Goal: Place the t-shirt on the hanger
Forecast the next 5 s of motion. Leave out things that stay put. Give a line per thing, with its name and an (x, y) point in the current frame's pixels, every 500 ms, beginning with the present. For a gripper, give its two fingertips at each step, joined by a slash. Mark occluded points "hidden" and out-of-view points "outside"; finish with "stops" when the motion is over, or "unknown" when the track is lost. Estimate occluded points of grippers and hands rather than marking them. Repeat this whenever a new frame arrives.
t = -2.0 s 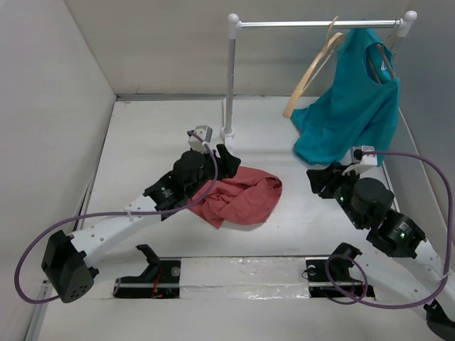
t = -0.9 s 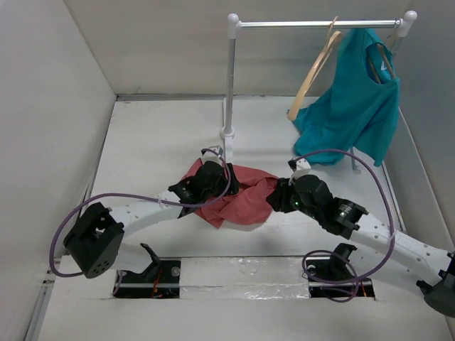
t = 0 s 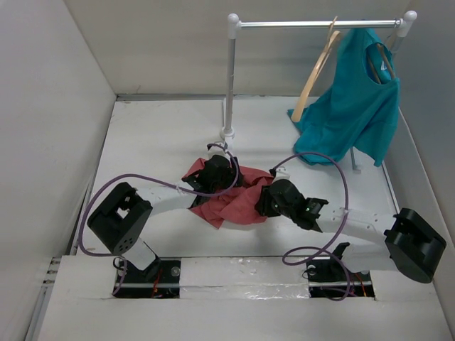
red t-shirt: (230, 193) (227, 189) (225, 185) (228, 188) (231, 191) (233, 192) (235, 193) stops
robot's left gripper: (227, 177)/(240, 176) (232, 166)/(232, 166) (224, 132)/(224, 132) (243, 135)/(243, 135) (246, 146)/(246, 146) (248, 146)/(248, 146) (256, 146)/(259, 146) (251, 161)/(257, 162) (261, 155)/(261, 155) (253, 155)/(253, 155) (255, 160)/(255, 160)
robot's right gripper: (256, 205)/(262, 204) (265, 199)/(265, 199) (264, 220)/(264, 220) (265, 225)/(278, 222) (264, 168)/(276, 167) (260, 157)/(260, 157) (262, 149)/(262, 149) (263, 153)/(263, 153) (266, 150)/(266, 150) (272, 151)/(272, 151) (272, 159)/(285, 157)

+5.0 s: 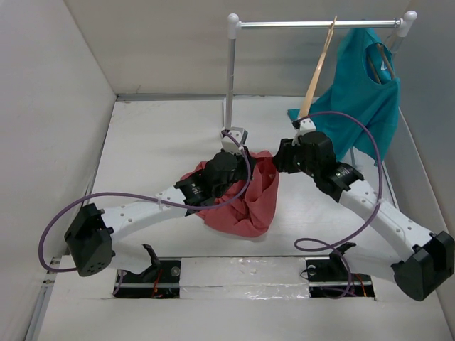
red t-shirt: (237, 194) (237, 196) (237, 196) (237, 196) (237, 196) (237, 196) (236, 193) (233, 187) (231, 183) stops
light wooden hanger: (321, 69) (321, 69) (320, 69) (325, 70) (334, 70) (342, 75) (341, 97) (328, 144) (305, 186) (296, 185) (290, 180)
robot's left gripper: (254, 159)/(254, 159) (260, 163)/(260, 163) (261, 165)/(261, 165) (261, 168)/(261, 168) (261, 168)/(261, 168) (260, 167)/(260, 167) (259, 160)/(259, 160) (257, 144)/(257, 144) (244, 130)/(244, 130) (242, 128)/(242, 128) (239, 128)/(239, 128)
robot's right gripper: (272, 159)/(282, 157) (307, 99)/(308, 99) (313, 63)/(337, 67) (323, 67)/(331, 68) (337, 69)/(340, 70) (343, 63)/(346, 63) (332, 87)/(335, 87) (313, 146)/(315, 146) (304, 189)/(305, 189) (298, 197)/(299, 196) (298, 186)/(298, 185)

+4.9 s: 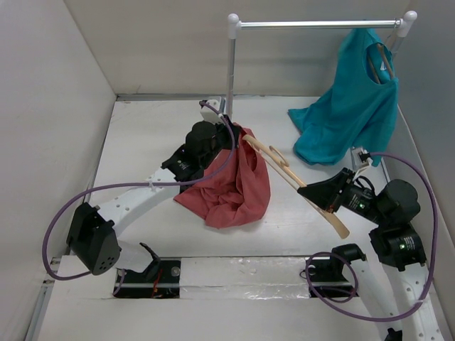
red t-shirt: (229, 183) (229, 182) (225, 178) (221, 170) (222, 162) (219, 150) (219, 146) (228, 140) (233, 137) (231, 142) (230, 144)
light wooden hanger: (293, 181) (280, 174) (250, 158) (234, 141) (243, 131) (238, 122) (238, 119) (249, 115) (253, 114) (247, 118) (241, 120)
robot's left gripper: (239, 127)/(239, 127) (244, 130)/(244, 130) (240, 135)/(240, 135) (230, 127)/(230, 127) (232, 134)/(232, 134) (236, 137)/(236, 137) (238, 140)/(238, 140) (231, 139)/(241, 141) (226, 114)/(239, 115) (226, 94)/(238, 90) (234, 90)/(238, 88)
robot's right gripper: (298, 187)/(298, 186) (287, 185)/(287, 184) (256, 170)/(256, 169) (243, 157)/(243, 157) (256, 147)/(256, 147) (252, 133)/(252, 132) (262, 130)/(262, 130) (269, 131)/(269, 130) (266, 135)/(266, 134) (262, 140)/(262, 139) (255, 143)/(255, 142)

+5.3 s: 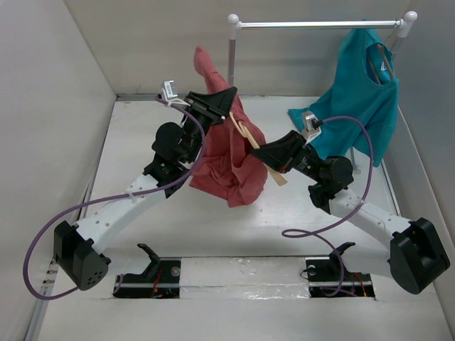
red t-shirt: (230, 143) (223, 146) (219, 147) (216, 143) (214, 139) (210, 137) (212, 158) (215, 180) (217, 188) stops
light wooden hanger: (240, 119) (222, 125) (212, 127) (212, 121) (213, 115) (210, 110) (210, 132) (210, 158) (212, 173) (214, 173) (216, 174)
robot's left gripper: (231, 88)/(232, 87) (222, 100)/(222, 99) (211, 99)/(211, 99) (212, 99)/(212, 99) (209, 83)/(209, 83) (205, 71)/(205, 71) (200, 81)/(201, 80) (209, 123)/(209, 123) (210, 140)/(210, 140) stops
robot's right gripper: (252, 148)/(252, 147) (252, 155)/(250, 145) (258, 168)/(260, 166) (243, 184)/(253, 180) (243, 187)/(243, 187) (239, 208)/(239, 208) (245, 216)/(245, 216) (221, 224)/(227, 219) (223, 198)/(224, 198) (211, 195)/(221, 190) (216, 193)/(222, 191)

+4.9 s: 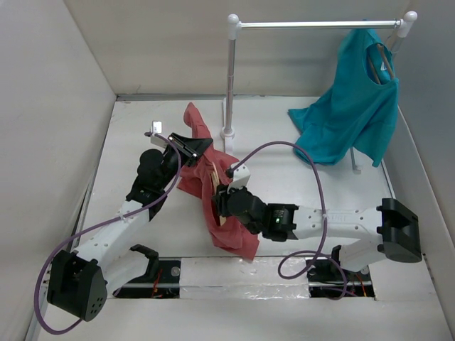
red t-shirt: (218, 189) (219, 187) (222, 187) (225, 189) (226, 189) (227, 189) (228, 189) (229, 189) (239, 190) (246, 187) (247, 186)
light wooden hanger: (215, 174) (222, 173) (233, 174) (239, 178) (241, 178) (242, 178) (243, 177) (244, 177) (254, 172) (263, 166) (264, 165)
robot's left gripper: (210, 139)/(210, 139) (210, 140)/(211, 139) (193, 125)/(202, 117) (194, 121)/(205, 112) (198, 116)/(208, 107) (197, 119)/(207, 109) (202, 122)/(209, 116) (205, 117)/(205, 117) (196, 132)/(206, 129) (209, 130)/(220, 133) (227, 128)/(227, 128)
robot's right gripper: (213, 194)/(222, 191) (222, 193)/(225, 192) (237, 191)/(241, 189) (246, 195)/(250, 194) (248, 194)/(251, 193) (248, 193)/(252, 191) (248, 192)/(251, 190) (248, 191)/(251, 189) (259, 185)/(261, 183) (269, 177)/(271, 176) (270, 178)/(271, 177)

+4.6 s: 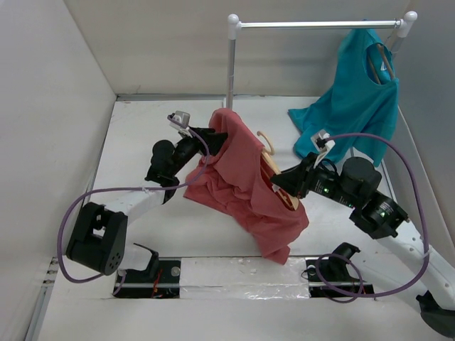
red t-shirt: (247, 187) (247, 186) (248, 185) (268, 153) (273, 155) (283, 169) (302, 148) (318, 128) (324, 126) stops
light wooden hanger: (263, 166) (265, 165) (266, 166) (288, 120) (290, 115) (308, 112) (340, 84) (370, 61) (375, 60) (370, 63) (370, 63)
teal t-shirt on hanger: (353, 105) (353, 105) (353, 105) (353, 105) (353, 105) (353, 105) (360, 104) (366, 103) (369, 98) (371, 94) (373, 95)
robot's left gripper: (215, 129)/(225, 133) (222, 125)/(222, 125) (210, 108)/(210, 108) (196, 61)/(196, 61) (196, 76)/(196, 76) (190, 107)/(197, 105) (174, 130)/(174, 130) (167, 158)/(175, 158) (163, 157)/(171, 157) (163, 157)/(172, 157) (165, 157)/(182, 159)
robot's right gripper: (270, 176)/(272, 175) (271, 178)/(273, 177) (279, 184)/(281, 183) (316, 120)/(318, 117) (307, 125)/(309, 123) (309, 121)/(311, 121) (338, 84)/(340, 85) (367, 57)/(370, 59) (368, 62)/(369, 64) (362, 61)/(372, 70) (384, 53)/(411, 61)

